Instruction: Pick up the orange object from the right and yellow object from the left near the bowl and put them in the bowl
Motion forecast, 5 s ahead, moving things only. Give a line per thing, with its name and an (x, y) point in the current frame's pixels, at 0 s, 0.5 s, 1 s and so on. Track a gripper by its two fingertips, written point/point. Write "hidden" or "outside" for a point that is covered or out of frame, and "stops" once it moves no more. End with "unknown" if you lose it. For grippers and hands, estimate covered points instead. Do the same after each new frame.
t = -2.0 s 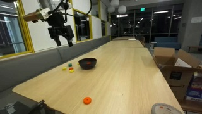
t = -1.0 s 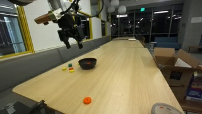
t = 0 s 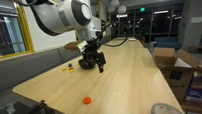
orange disc: (87, 100) (87, 100) (87, 100) (87, 100) (87, 100) (87, 100) (87, 101) (86, 101) (86, 102) (83, 108) (83, 108)
gripper: (101, 72)/(91, 69) (102, 83)/(92, 77) (103, 94)/(93, 86) (101, 98)/(92, 90) (101, 98)/(93, 89) (97, 97)/(91, 88) (92, 96)/(87, 87) (93, 101)/(88, 91) (98, 111)/(89, 101) (99, 113)/(86, 104) (90, 108)/(77, 97)

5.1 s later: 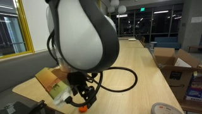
orange disc: (83, 109) hidden (82, 110) (83, 110) (83, 109) (83, 108) (83, 108) (83, 108) (83, 108) (87, 91) (89, 69)
gripper: (88, 107)/(75, 96) outside/(71, 105) (84, 113)/(69, 105) (85, 113)/(70, 105) (89, 111)/(74, 102) (91, 110)/(76, 102) (91, 109)/(76, 101) (88, 108)/(79, 103) (88, 109)/(82, 105) (92, 93)/(86, 90) (93, 67)/(88, 66)

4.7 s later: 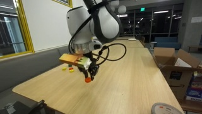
orange disc: (88, 80) (89, 59) (87, 54) (86, 54) (86, 62) (86, 64) stops
gripper: (92, 80)/(87, 78) (93, 58)/(88, 58) (90, 51)/(86, 50) (89, 53)/(85, 52) (91, 57)/(84, 55) (87, 61)/(78, 60) (72, 68)/(60, 68) (68, 71)/(56, 71) (72, 71)/(61, 72) (73, 71)/(62, 72) (75, 72)/(63, 73)

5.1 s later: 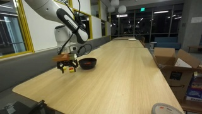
yellow disc: (72, 71) (72, 71) (72, 71) (72, 71) (72, 71) (72, 71) (71, 71) (71, 69) (73, 61) (78, 56) (86, 58)
gripper: (75, 72)/(64, 73) (75, 71)/(64, 73) (75, 70)/(64, 71) (75, 70)/(64, 71) (75, 70)/(64, 72) (75, 71)/(65, 72) (72, 71)/(67, 72) (73, 69)/(68, 70) (73, 60)/(68, 61) (81, 55)/(77, 55) (88, 58)/(84, 58)

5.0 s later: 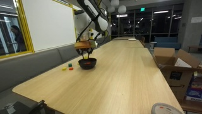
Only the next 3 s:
gripper: (88, 58)/(84, 58) (89, 61)/(85, 61) (91, 60)/(82, 61) (96, 46)/(86, 48) (98, 36)/(84, 38) (95, 32)/(78, 33) (92, 39)/(71, 37)

